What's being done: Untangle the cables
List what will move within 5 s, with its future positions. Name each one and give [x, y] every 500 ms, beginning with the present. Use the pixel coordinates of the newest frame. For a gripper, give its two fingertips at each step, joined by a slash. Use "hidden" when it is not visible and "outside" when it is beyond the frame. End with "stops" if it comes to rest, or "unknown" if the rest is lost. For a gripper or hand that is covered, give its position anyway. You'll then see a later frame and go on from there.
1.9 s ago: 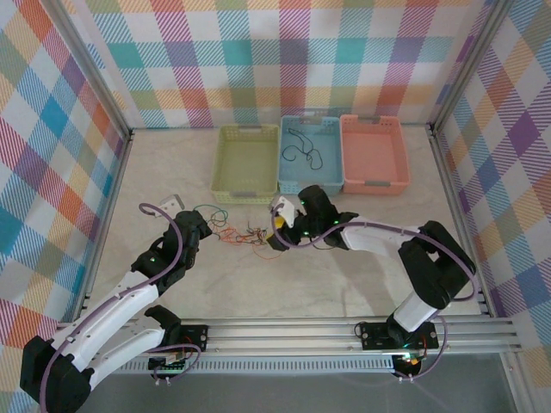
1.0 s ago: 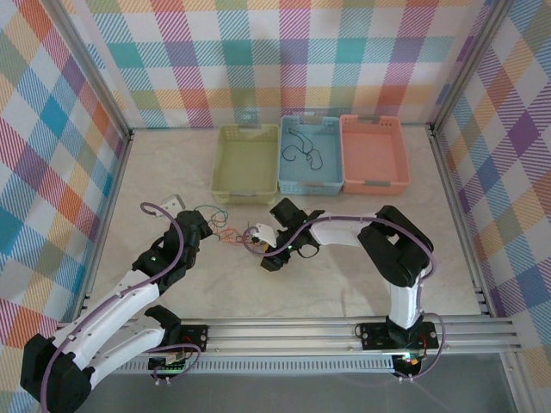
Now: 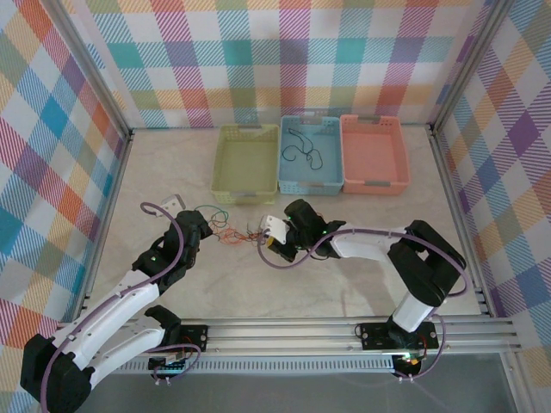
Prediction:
green cable: [215, 218] [221, 213] [216, 214] [211, 215] [208, 216] [196, 214] [166, 214] [167, 213] [226, 236] [242, 242] [242, 242]
orange cable: [262, 237] [276, 213] [312, 206] [339, 203] [353, 206] [356, 206] [358, 207] [359, 209] [346, 212] [323, 218] [318, 226]
orange cable: [232, 236] [251, 224] [259, 222] [267, 220] [272, 219] [270, 218] [259, 218] [261, 222] [274, 232] stops
black cable: [263, 235] [278, 218] [314, 210] [341, 207] [353, 211] [355, 213] [354, 214] [356, 217] [346, 216] [317, 217] [300, 220]
robot's left gripper: [192, 214]/[193, 214] [192, 214]/[192, 214] [191, 214]/[191, 213] [186, 215]/[186, 215] [181, 216]/[181, 216] [169, 217]/[169, 217] [137, 226]/[137, 225] [142, 220]/[142, 220] [215, 224]/[220, 222] [212, 223]/[226, 220] [238, 230]/[252, 229]
robot's right gripper: [269, 244]/[270, 243] [306, 207]/[307, 206] [347, 196]/[348, 195] [376, 199]/[377, 199] [387, 203]/[388, 203] [391, 204]/[392, 205] [396, 207]/[396, 207] [397, 209]/[397, 209] [367, 197]/[368, 197] [307, 203]/[308, 202] [311, 202]/[312, 202]

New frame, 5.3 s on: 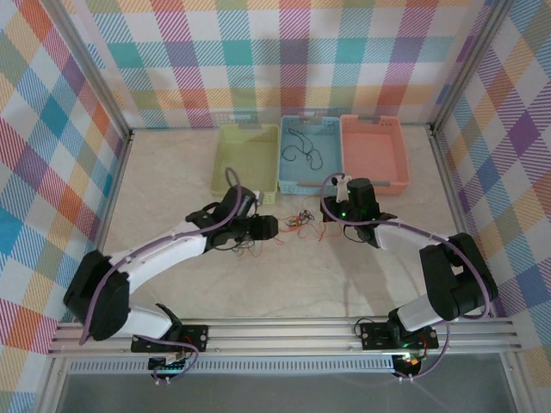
orange cable: [272, 235] [272, 235] [272, 235] [269, 237] [265, 238] [260, 236] [257, 238] [257, 244] [262, 244] stops
black cable: [301, 219] [301, 219] [301, 219] [296, 220] [287, 221] [266, 219] [255, 227] [258, 238] [266, 240] [272, 242] [272, 243]
robot's left gripper: [261, 228]/[275, 227] [284, 217]/[299, 218] [287, 216]/[302, 218] [296, 220]/[299, 220] [281, 223]/[281, 223] [249, 221]/[249, 221] [222, 228]/[222, 228] [228, 237]/[228, 237] [225, 237]/[231, 236] [247, 226]/[260, 225] [262, 227]/[276, 228]
robot's right gripper: [322, 201]/[323, 201] [329, 203]/[330, 203] [329, 203]/[330, 203] [329, 203]/[330, 203] [332, 202]/[332, 202] [332, 203]/[333, 203] [343, 198]/[343, 198] [336, 202]/[337, 202] stops

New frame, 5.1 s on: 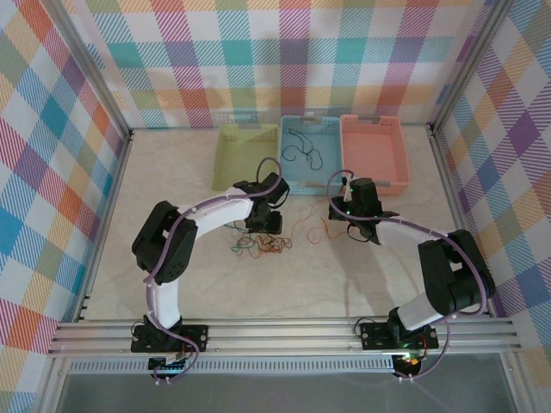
orange cable: [319, 226] [319, 226] [319, 226] [319, 226] [323, 224] [326, 223] [330, 222] [333, 222] [337, 223] stops
orange cable: [266, 245] [266, 245] [266, 245] [265, 244] [257, 226] [259, 228] [261, 230] [263, 231] [261, 229] [259, 230] [257, 236]
black cable: [272, 243] [272, 243] [272, 243] [269, 240] [247, 213] [237, 212] [227, 211] [216, 211] [205, 218] [201, 228] [226, 247]
robot's left gripper: [262, 229]/[275, 230] [268, 229]/[268, 229] [267, 230]/[272, 230] [263, 228]/[263, 228] [201, 206]/[201, 206] [172, 209]/[172, 209] [138, 204]/[138, 204] [119, 205]/[119, 205] [98, 211]/[98, 211] [119, 212]/[119, 212] [188, 230]/[202, 226]
robot's right gripper: [332, 203]/[332, 203] [332, 203]/[332, 203] [332, 203]/[332, 203] [333, 203]/[333, 203] [339, 199]/[340, 199] [351, 199]/[351, 200] [362, 203]/[362, 204] [369, 203]/[370, 204] [383, 208]/[383, 209] [381, 208]/[381, 209] [371, 202]/[372, 203]

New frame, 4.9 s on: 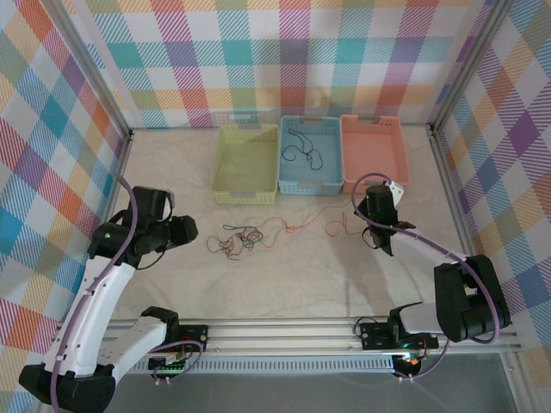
green cable: [245, 236] [245, 236] [245, 236] [245, 236] [243, 233] [231, 233] [208, 240] stops
orange cable: [338, 220] [338, 220] [338, 220] [338, 220] [337, 219] [335, 216] [334, 216] [333, 213] [314, 161] [255, 109] [250, 141]
orange cable: [257, 236] [257, 236] [257, 236] [257, 236] [248, 233] [232, 230] [223, 231] stops
robot's left gripper: [178, 233]/[191, 228] [248, 237]/[264, 238] [290, 228]/[304, 232] [290, 230]/[297, 232] [270, 224]/[270, 224] [207, 205]/[207, 205] [216, 215]/[216, 215] [226, 229]/[226, 229] [223, 229]/[223, 229] stops
robot's right gripper: [372, 202]/[372, 203] [369, 201]/[370, 202] [368, 201]/[369, 202] [368, 202]/[369, 202] [368, 202]/[369, 202] [368, 202]/[368, 202] [362, 201]/[363, 201] [330, 174]/[331, 174] [305, 114]/[306, 114] [270, 86]/[271, 86] [251, 100]/[252, 101]

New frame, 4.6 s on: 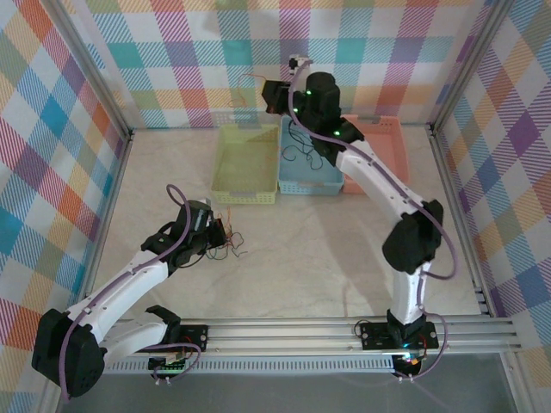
green cable: [207, 244] [207, 244] [207, 244] [209, 244] [229, 241] [231, 240] [231, 240] [232, 240] [242, 238] [252, 237] [252, 233]
orange cable: [244, 98] [251, 151] [250, 166] stops
orange cable: [225, 231] [225, 231] [225, 231] [228, 230] [249, 231] [251, 231] [253, 231] [257, 231] [264, 228] [272, 226] [273, 222]
black cable: [227, 246] [227, 246] [227, 246] [227, 246] [242, 250] [244, 250] [245, 250] [245, 250] [253, 248] [261, 246] [264, 239]
robot's left gripper: [221, 230]/[221, 230] [220, 230]/[221, 230] [221, 229]/[221, 229] [235, 222]/[235, 222] [265, 215]/[266, 215] [263, 216]/[263, 216] [263, 219]/[263, 219] [253, 221]/[265, 221] [245, 227]/[263, 227] [263, 216]/[283, 220] [272, 208]/[291, 211]
robot's right gripper: [264, 83]/[265, 83] [248, 107]/[254, 109] [266, 137]/[279, 137] [297, 196]/[308, 190] [281, 218]/[290, 210] [264, 241]/[272, 224] [263, 224]/[273, 207] [272, 214]/[273, 213] [298, 199]/[299, 198] stops

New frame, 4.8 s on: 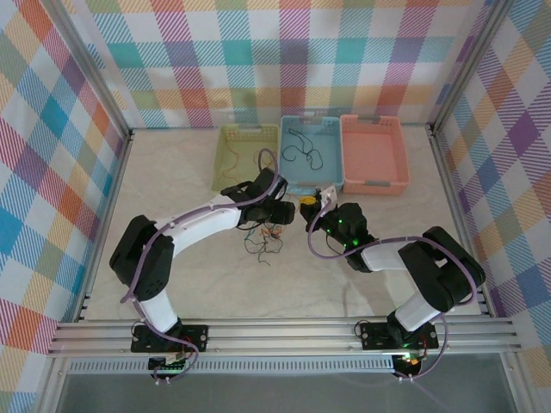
green cable: [258, 236] [244, 228] [229, 220] [213, 214] [196, 218] [182, 222] [181, 227] [181, 232] stops
orange cable: [276, 225] [269, 217] [262, 210] [257, 205] [261, 205] [265, 205] [268, 206] [272, 207] [275, 208] stops
black cable: [266, 245] [261, 230] [256, 216] [254, 208] [266, 227] [275, 242] stops
robot's left gripper: [270, 210]/[289, 213] [270, 207]/[285, 209] [247, 210]/[257, 211] [188, 201]/[198, 198] [172, 204]/[183, 200] [161, 205]/[172, 200] [160, 205]/[168, 202] [180, 210]/[190, 206] [188, 217]/[202, 212] [191, 219]/[208, 213] [193, 218]/[210, 212]
robot's right gripper: [301, 200]/[301, 199] [300, 200]/[301, 200] [303, 198]/[303, 198] [317, 196]/[317, 196] [332, 195]/[332, 195] [344, 198]/[345, 198] [348, 198]/[348, 198] [340, 185]/[340, 185] [323, 176]/[323, 176] [320, 169]/[321, 169] [320, 169]/[321, 169]

